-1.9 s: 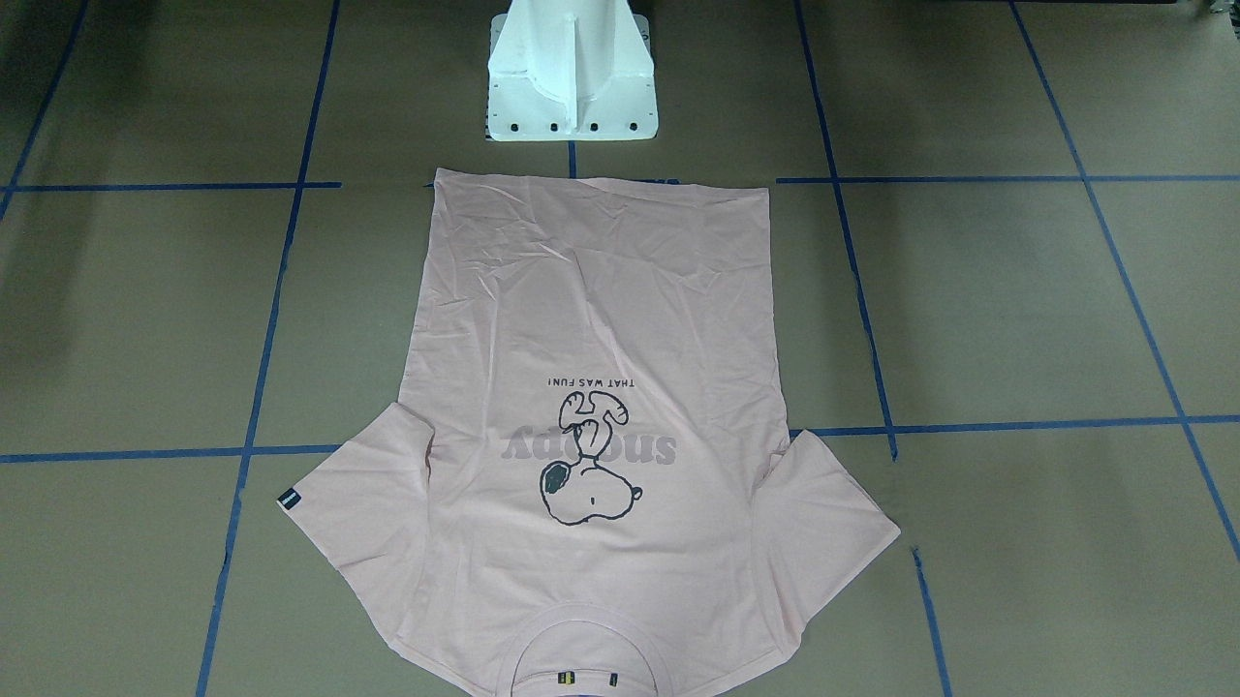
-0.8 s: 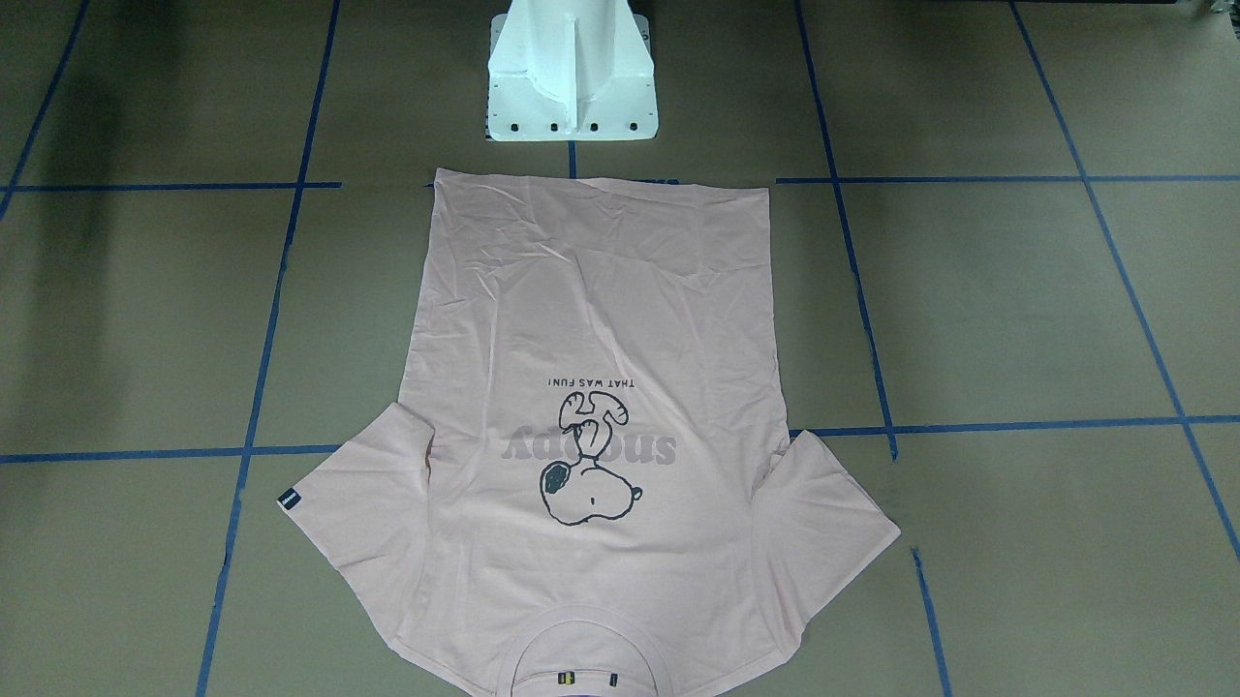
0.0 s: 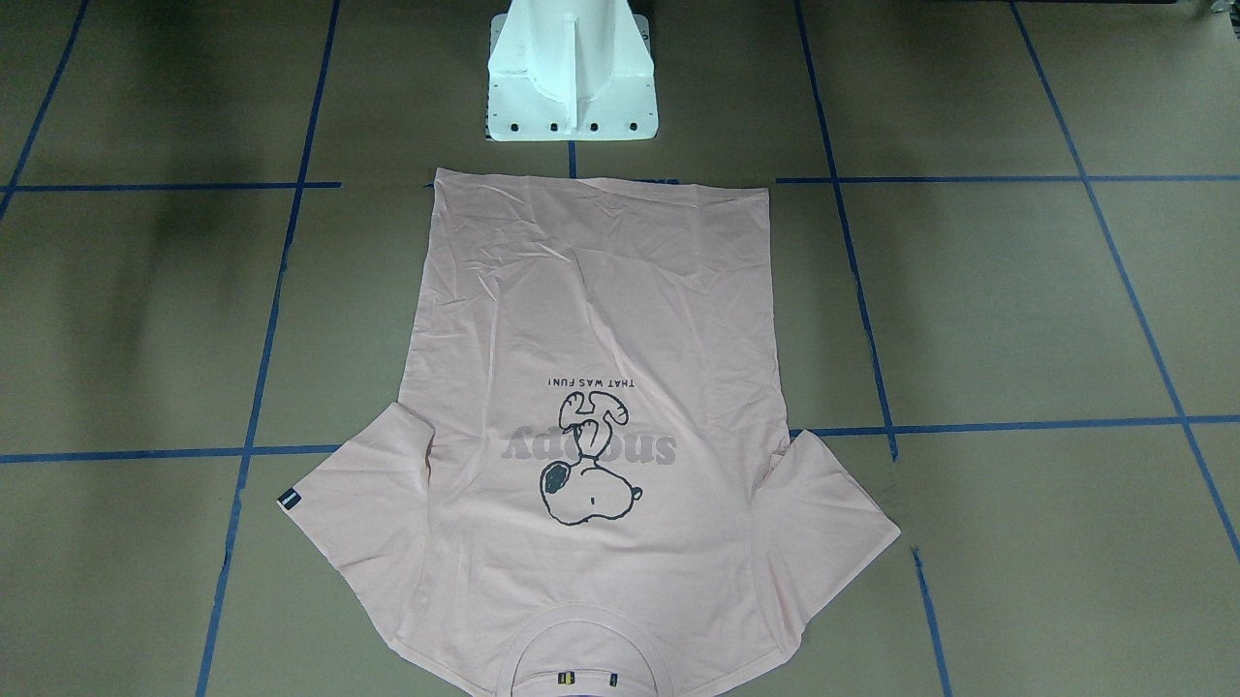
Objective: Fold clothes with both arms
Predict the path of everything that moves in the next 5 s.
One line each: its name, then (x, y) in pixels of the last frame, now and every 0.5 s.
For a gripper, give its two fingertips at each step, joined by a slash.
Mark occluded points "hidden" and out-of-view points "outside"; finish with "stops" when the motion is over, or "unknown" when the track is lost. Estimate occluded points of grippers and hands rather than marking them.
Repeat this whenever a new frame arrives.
robot's left gripper: outside outside/(1208, 325) outside/(1174, 325) stops
robot's right gripper: outside (213, 401)/(126, 418) (322, 458)/(274, 463) (318, 521)/(273, 524) (321, 525)/(276, 527) (319, 522)/(274, 524) (313, 521)/(268, 523) (308, 519)/(267, 521) (292, 521)/(289, 521) (323, 507)/(320, 507) (435, 490)/(432, 490)

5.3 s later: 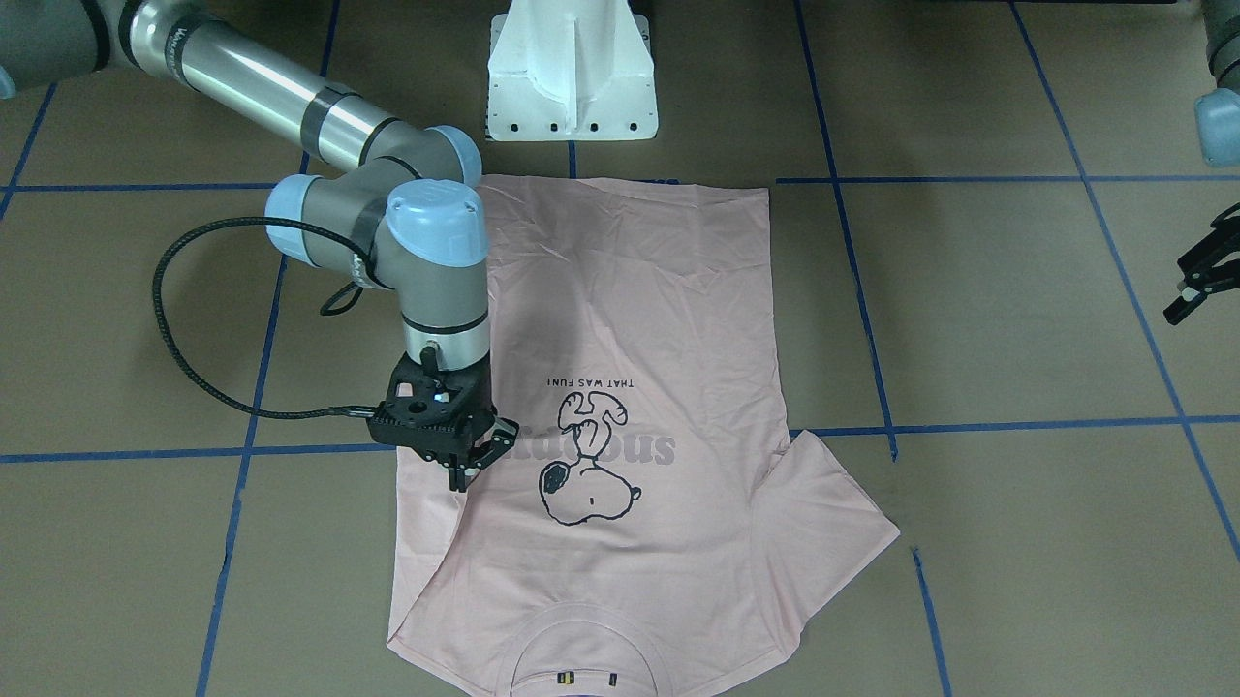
robot's left gripper: outside/(1171, 323) outside/(1171, 322) (1219, 377)/(1137, 343) (1063, 432)/(995, 418) (963, 499)/(911, 498) (925, 518)/(876, 519) (912, 527)/(868, 528) (906, 531)/(870, 531) (902, 529)/(869, 530) (884, 529)/(879, 529) (855, 529)/(853, 529)
robot's right gripper: (478, 495)/(475, 494) (490, 498)/(482, 497) (509, 500)/(441, 500) (349, 493)/(252, 515) (263, 477)/(163, 505) (255, 477)/(155, 504) stops

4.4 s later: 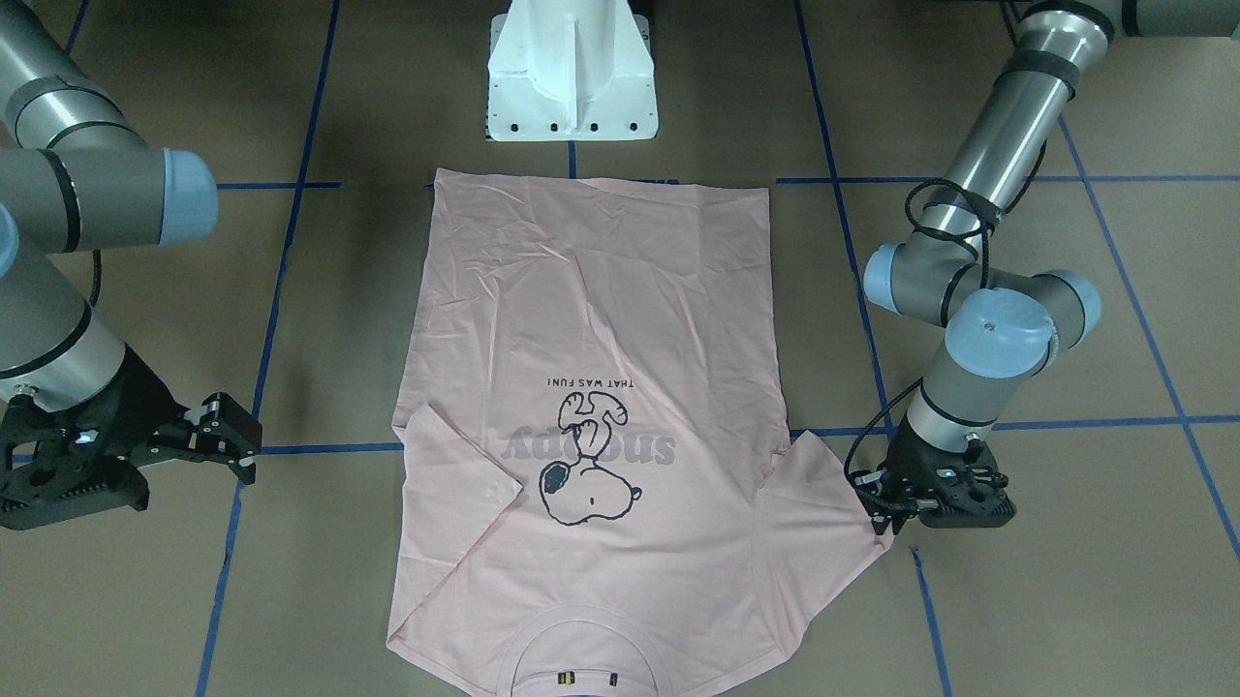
robot's left gripper: (890, 529)/(875, 529) (867, 528)/(866, 528) (793, 524)/(791, 524) (708, 501)/(706, 501) (731, 478)/(671, 479) (779, 379)/(708, 370) (771, 259)/(710, 249) (787, 205)/(733, 202) (784, 201)/(751, 201) (773, 194)/(745, 194) (769, 195)/(744, 194)
robot's right gripper: (246, 482)/(146, 507) (247, 481)/(146, 507) (246, 481)/(145, 506) (245, 481)/(145, 506) (300, 449)/(204, 475) (462, 295)/(385, 306) (503, 165)/(439, 170) (490, 151)/(429, 159) stops

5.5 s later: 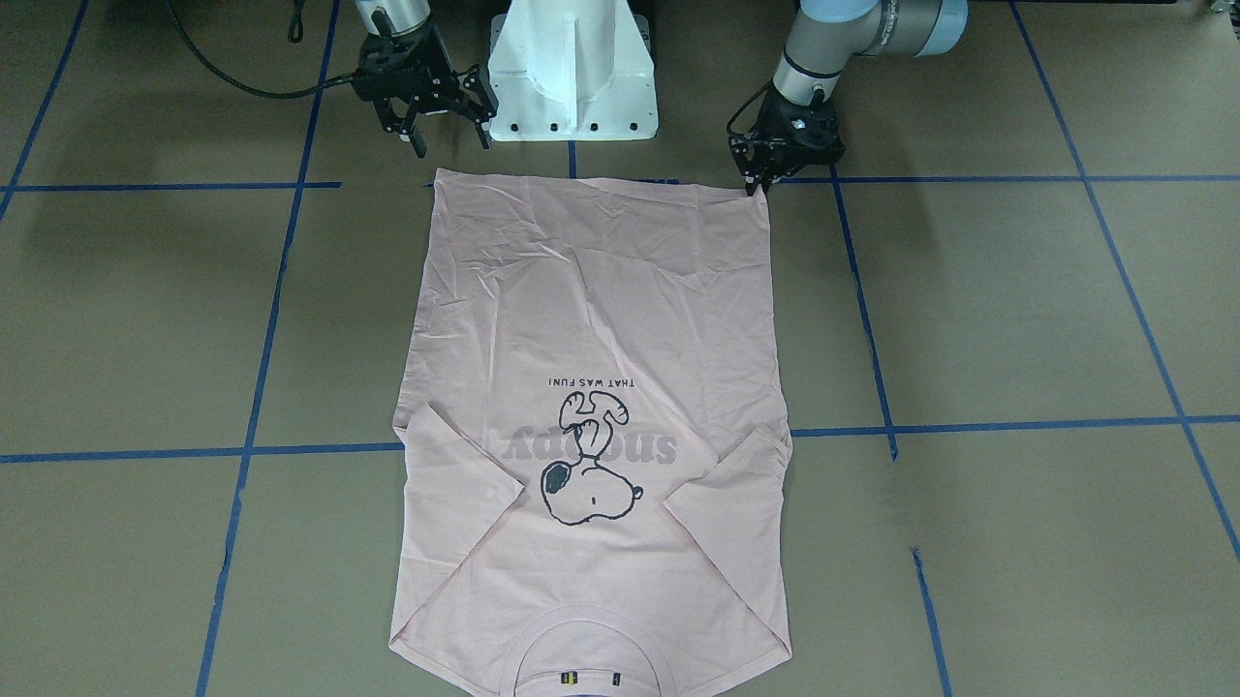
pink Snoopy T-shirt: (593, 443) (593, 443) (593, 443) (593, 443) (593, 443) (593, 443) (594, 410) (596, 370) (598, 329) (601, 332) (604, 345)
robot's left gripper: (757, 195)/(748, 195) (749, 191)/(748, 191) (741, 190)/(740, 190) (738, 189)/(737, 189) (737, 189)/(736, 189) (737, 189)/(736, 188) (736, 188)/(736, 188) (730, 178)/(729, 178) (743, 60)/(742, 60) (758, 53)/(757, 53) (812, 214)/(811, 214)
robot's right gripper: (488, 151)/(428, 160) (484, 159)/(429, 163) (464, 179)/(425, 173) (457, 179)/(422, 171) (458, 172)/(426, 165) (454, 177)/(426, 171) (454, 179)/(446, 177) (443, 179)/(443, 179) (411, 78)/(411, 78) (399, 61)/(398, 60) (416, 224)/(415, 223)

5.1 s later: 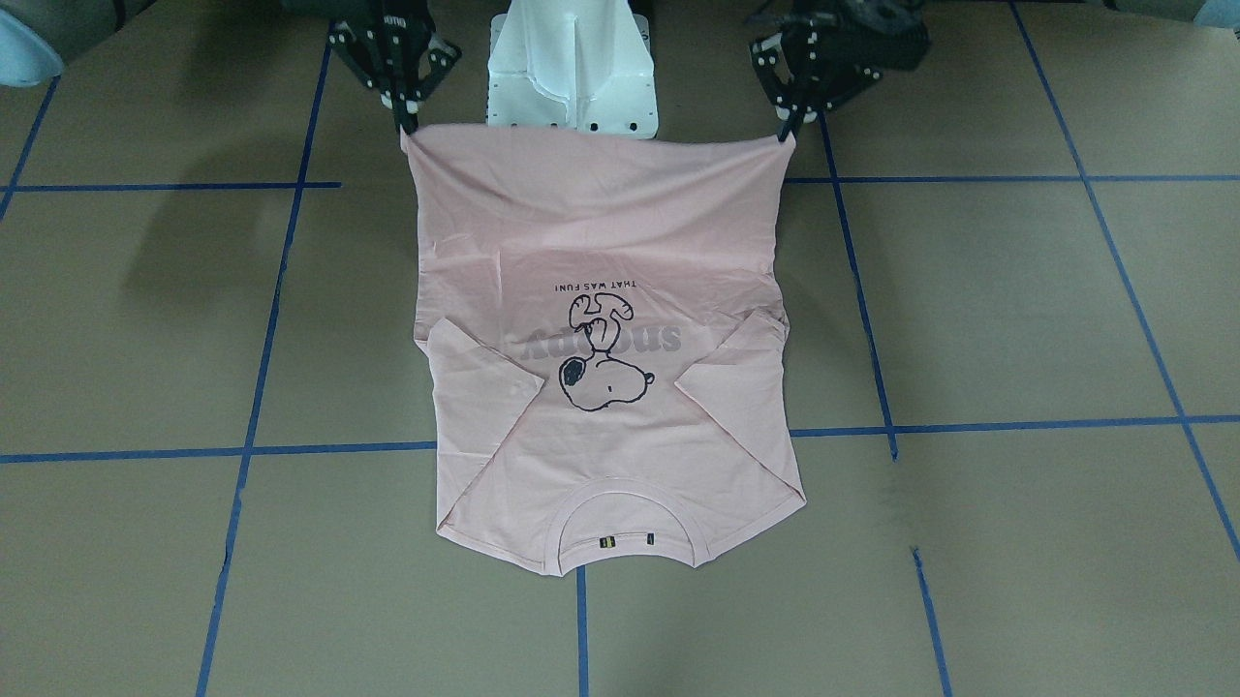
pink Snoopy T-shirt: (604, 347) (612, 382) (619, 417) (619, 423) (619, 423) (618, 422) (618, 422) (618, 422) (618, 422) (620, 424) (669, 444)
robot's left gripper: (817, 229)/(815, 229) (842, 357)/(841, 357) (845, 447)/(843, 447) (833, 472)/(832, 472) (845, 454)/(805, 452) (857, 352)/(791, 341) (804, 293)/(766, 290) (783, 294)/(757, 293) (781, 298)/(760, 297) (783, 303)/(783, 303) (886, 380)/(885, 380)
robot's right gripper: (416, 241)/(415, 241) (430, 373)/(430, 373) (438, 478)/(437, 478) (427, 502)/(426, 502) (446, 508)/(408, 500) (455, 478)/(372, 474) (446, 467)/(363, 465) stops

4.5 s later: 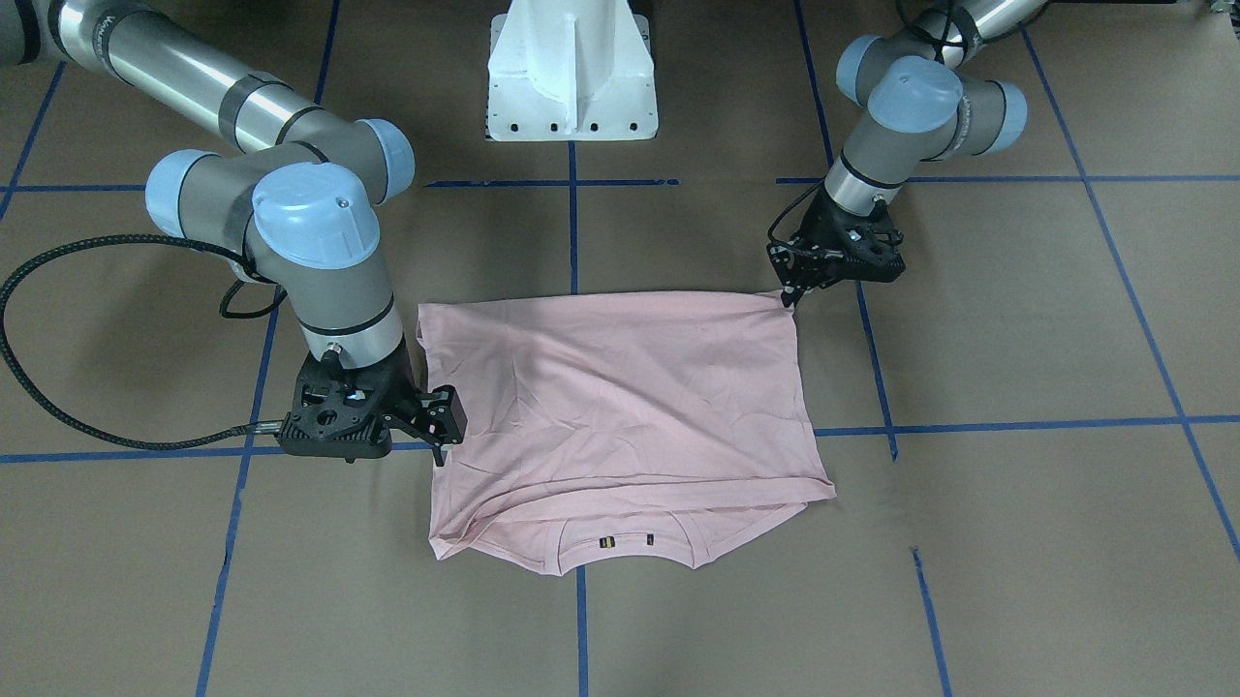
pink Snoopy T-shirt: (620, 424) (670, 444) (719, 465) (759, 496) (769, 505) (769, 505) (769, 505) (769, 505) (759, 501) (729, 489) (699, 477)
robot's left gripper: (784, 304)/(784, 304) (887, 381)/(886, 381) (966, 529)/(965, 529) (1006, 603)/(994, 603) (1063, 576)/(998, 564) (1075, 567)/(990, 550) (1074, 567)/(988, 550) (1074, 566)/(988, 549) (1074, 566)/(988, 549) (1072, 563)/(987, 547) (1065, 558)/(980, 541)
robot's right gripper: (440, 465)/(357, 462) (437, 466)/(354, 463) (434, 466)/(352, 463) (438, 466)/(356, 462) (528, 474)/(455, 466) (618, 479)/(565, 472) (621, 484)/(577, 478) (614, 483)/(577, 478) (602, 481)/(588, 479) (600, 475)/(599, 475) (568, 434)/(567, 434)

